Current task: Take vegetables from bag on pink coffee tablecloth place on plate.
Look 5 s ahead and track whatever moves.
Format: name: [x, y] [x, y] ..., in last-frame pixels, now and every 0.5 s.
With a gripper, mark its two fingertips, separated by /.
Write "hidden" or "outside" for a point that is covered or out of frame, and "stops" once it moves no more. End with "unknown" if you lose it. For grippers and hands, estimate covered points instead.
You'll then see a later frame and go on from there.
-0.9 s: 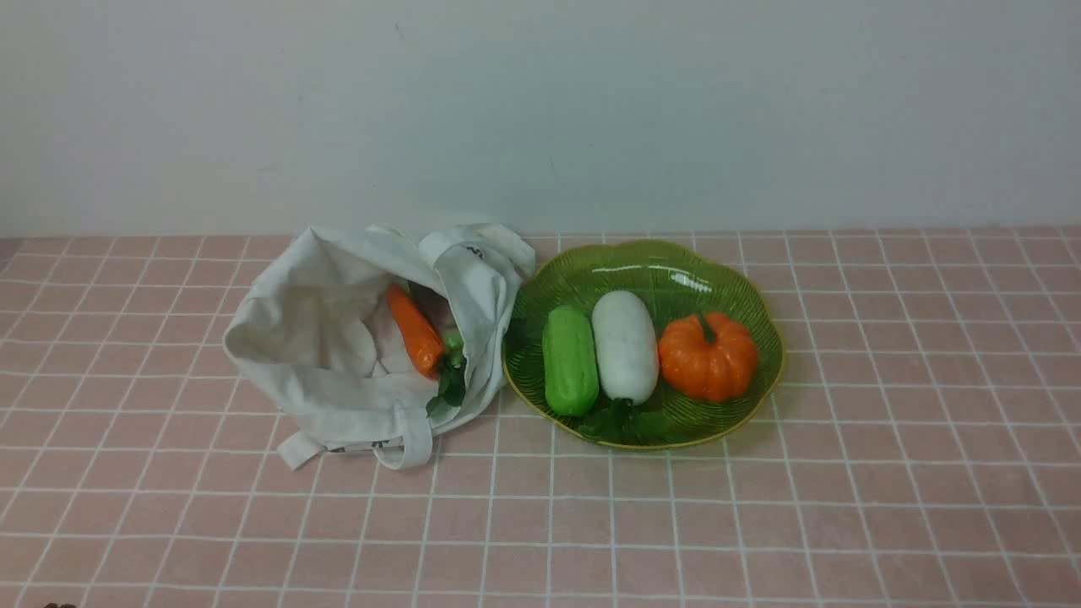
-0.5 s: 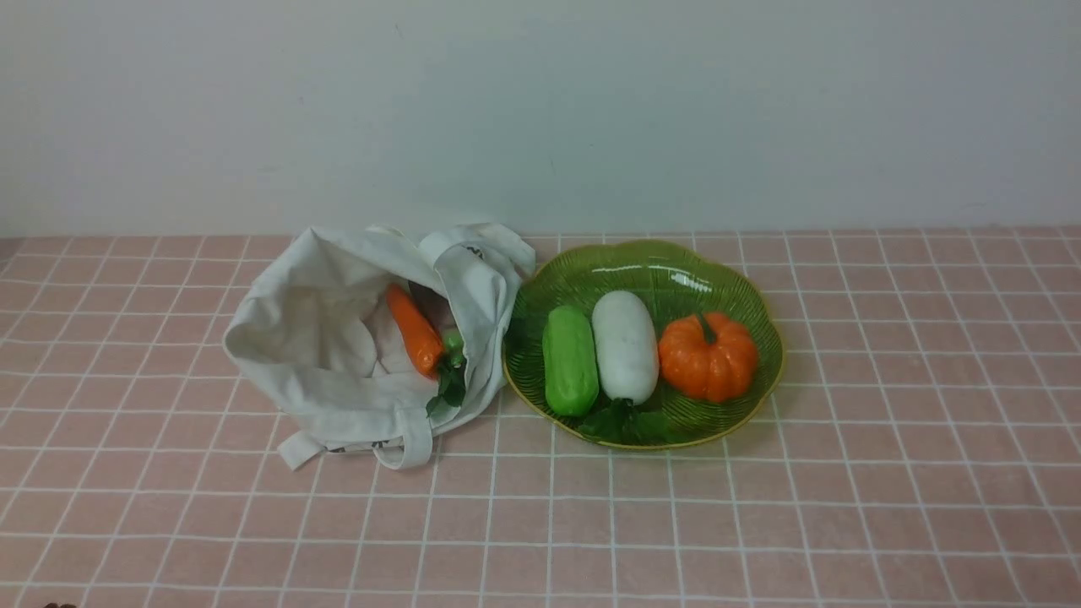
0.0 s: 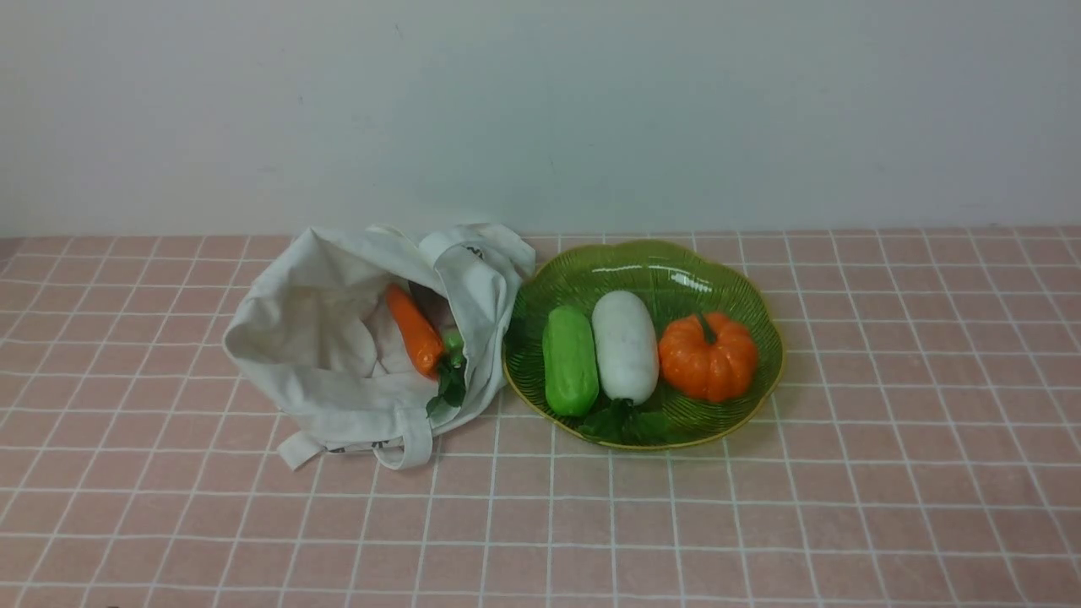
orange carrot with green leaves: [422, 343] [422, 343] [422, 343] [422, 343] [422, 343] [424, 346] [477, 363] [531, 380] [614, 350] [652, 323] [652, 324]
robot's left gripper: outside [167, 585]/[167, 585] [278, 534]/[279, 534] [390, 394]/[427, 376] [374, 357]/[421, 336] [392, 357]/[433, 336] [382, 379]/[417, 369] [385, 414]/[429, 422] [601, 352]/[642, 356] [609, 314]/[683, 318] outside

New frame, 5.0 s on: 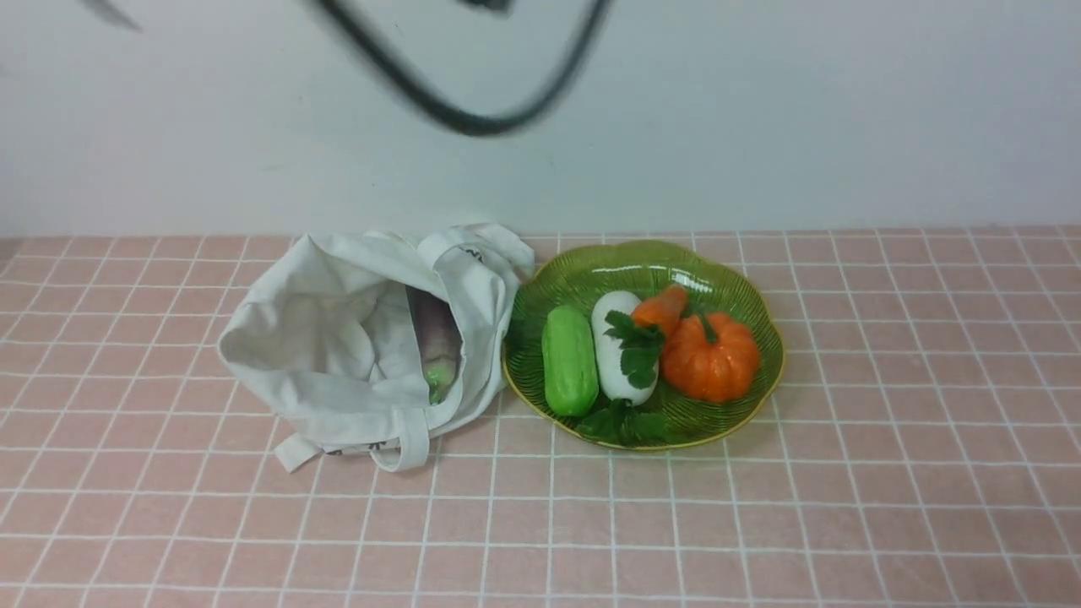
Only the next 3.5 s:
robot's left gripper: outside outside [8, 568]/[8, 568] [51, 573]/[51, 573] outside outside outside outside

